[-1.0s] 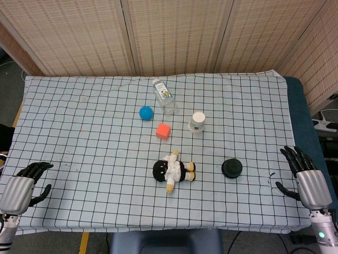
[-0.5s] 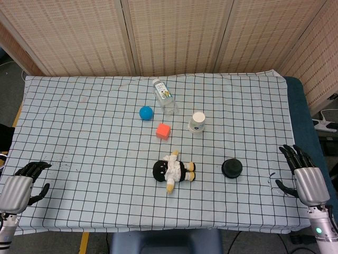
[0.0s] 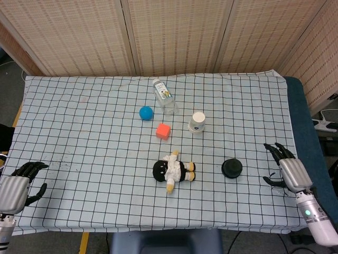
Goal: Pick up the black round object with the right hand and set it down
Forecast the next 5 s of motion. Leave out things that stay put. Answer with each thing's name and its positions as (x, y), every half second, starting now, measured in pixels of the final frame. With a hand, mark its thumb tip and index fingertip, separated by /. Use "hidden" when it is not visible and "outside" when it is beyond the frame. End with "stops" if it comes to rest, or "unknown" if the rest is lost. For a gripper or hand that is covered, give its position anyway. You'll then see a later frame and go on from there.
black dice cup lid: (232, 168) (232, 168) (232, 168) (232, 168) (232, 165) (229, 157) (244, 154) (245, 153) (235, 152) (239, 152) (236, 154)
black dice cup base with dice: (231, 168) (231, 168) (231, 168) (231, 168) (232, 166) (229, 157) (245, 154) (246, 153) (235, 152) (240, 152) (236, 154)
right robot hand: (264, 177)/(264, 144) (245, 176)/(241, 146) (237, 180)/(231, 152) (233, 180)/(226, 156) (233, 176)/(228, 155) (229, 168)/(226, 146) (245, 165)/(241, 142) (245, 164)/(242, 141) (234, 164)/(233, 139) (240, 164)/(238, 140) (237, 165)/(234, 142)

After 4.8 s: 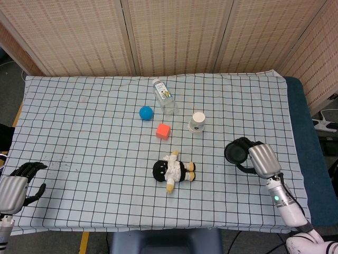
black dice cup lid: (236, 153) (236, 155) (225, 155) (230, 160) (235, 164) (237, 166) (235, 164) (234, 163) (238, 159) (252, 163) (254, 166)
black dice cup base with dice: (236, 153) (236, 156) (226, 156) (230, 160) (235, 165) (236, 167) (234, 165) stops
right robot hand: (237, 165)/(233, 141) (237, 166)/(234, 143) (227, 167)/(223, 142) (232, 170)/(227, 147) (236, 174)/(232, 153) (240, 175)/(236, 150) (238, 173)/(233, 149) (236, 173)/(231, 152) (238, 168)/(236, 148) (252, 171)/(250, 152) (258, 171)/(257, 148)

